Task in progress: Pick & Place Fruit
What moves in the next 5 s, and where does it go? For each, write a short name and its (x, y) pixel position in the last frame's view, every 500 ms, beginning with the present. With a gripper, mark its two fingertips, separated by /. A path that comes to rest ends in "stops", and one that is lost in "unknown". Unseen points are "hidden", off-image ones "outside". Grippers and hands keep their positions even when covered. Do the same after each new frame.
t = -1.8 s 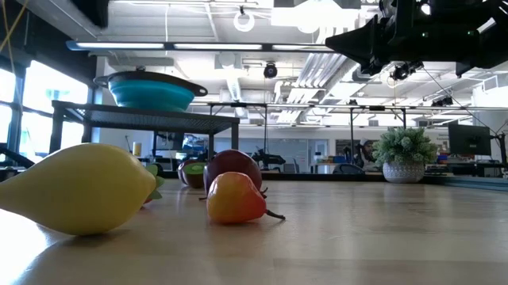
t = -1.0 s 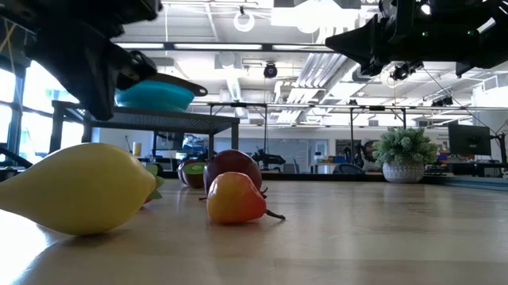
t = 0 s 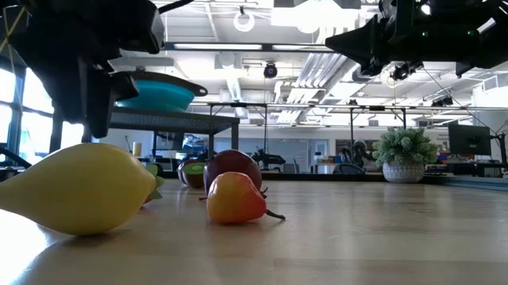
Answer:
robot's left gripper: (99, 135)/(77, 122) (93, 135)/(55, 106) (77, 132)/(31, 104) (69, 159)/(18, 152) (70, 202)/(16, 211) (72, 208)/(19, 222) (69, 210)/(28, 221) (65, 212)/(35, 219) (59, 211)/(32, 217) (73, 146)/(47, 139) (149, 72)/(137, 62)

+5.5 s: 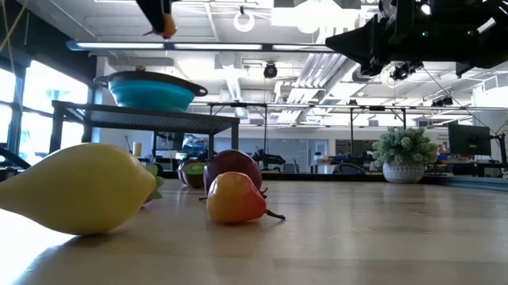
small red-yellow pear: (164, 26) (166, 37) (163, 55) hidden hidden hidden hidden hidden hidden hidden hidden
robot's left gripper: (167, 40)/(161, 35) (167, 48)/(168, 47) (159, 63)/(165, 64) (159, 83)/(166, 84) (158, 89)/(165, 91) (156, 88)/(165, 91) (164, 85)/(167, 85) (182, 84)/(182, 84) (173, 59)/(173, 59) (161, 46)/(161, 46) (141, 65)/(141, 64)

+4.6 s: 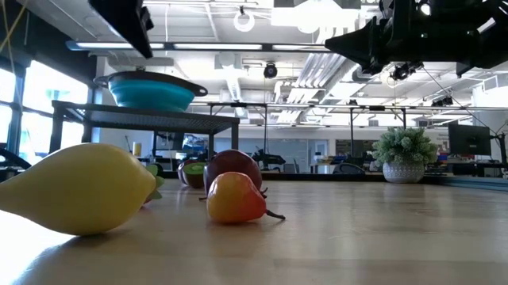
robot's left gripper: (151, 57)/(151, 57) (142, 61)/(142, 61) (145, 80)/(145, 80) (123, 87)/(123, 87) (91, 112)/(91, 112) (103, 121)/(100, 119) (105, 122)/(99, 118) (111, 125)/(109, 122) (110, 127)/(111, 125) (110, 142)/(111, 146) (110, 142)/(112, 146)

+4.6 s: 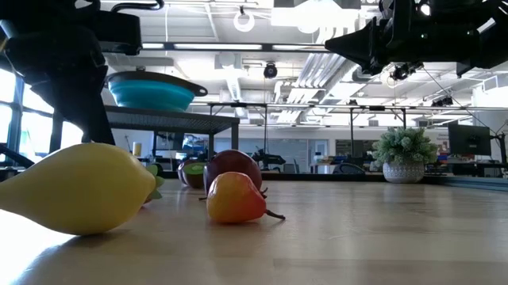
robot's left gripper: (110, 142)/(111, 146) (110, 142)/(112, 146) (112, 142)/(115, 144) (113, 140)/(125, 140) (101, 157)/(118, 160) (97, 178)/(118, 184) (102, 179)/(124, 184) (99, 190)/(121, 198) (99, 190)/(121, 198) (105, 192)/(120, 196) (107, 192)/(118, 195)

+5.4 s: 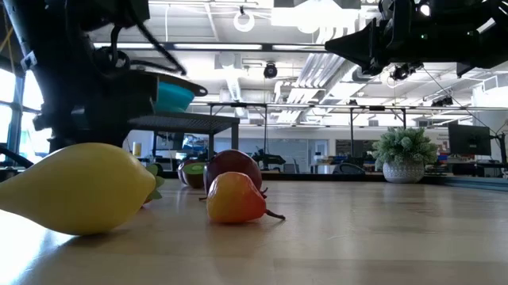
small red-yellow pear: hidden (141, 112) (153, 49) (165, 14) (169, 38) (164, 64) (160, 70) hidden hidden hidden hidden
robot's left gripper: (107, 188)/(116, 191) (140, 124)/(146, 120) (157, 63)/(159, 56) (165, 11)/(170, 8) (170, 48)/(176, 50) (157, 70)/(164, 73) (152, 74)/(160, 77) (151, 74)/(161, 78) (154, 77)/(159, 78) (158, 78)/(159, 78) (167, 75)/(167, 75)

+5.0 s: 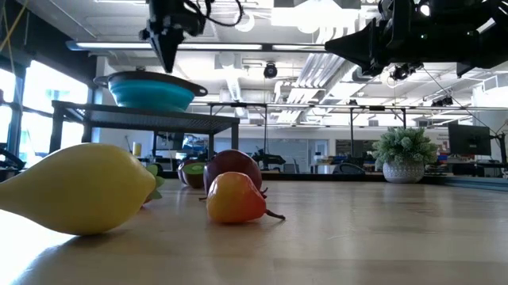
robot's left gripper: (167, 75)/(167, 75) outside (130, 37)/(130, 36) (119, 93)/(120, 93) (110, 129)/(110, 129) (100, 152)/(100, 152) (100, 152)/(100, 152) (95, 152)/(98, 152) (98, 149)/(112, 150) (107, 148)/(123, 147) (100, 162)/(117, 161)

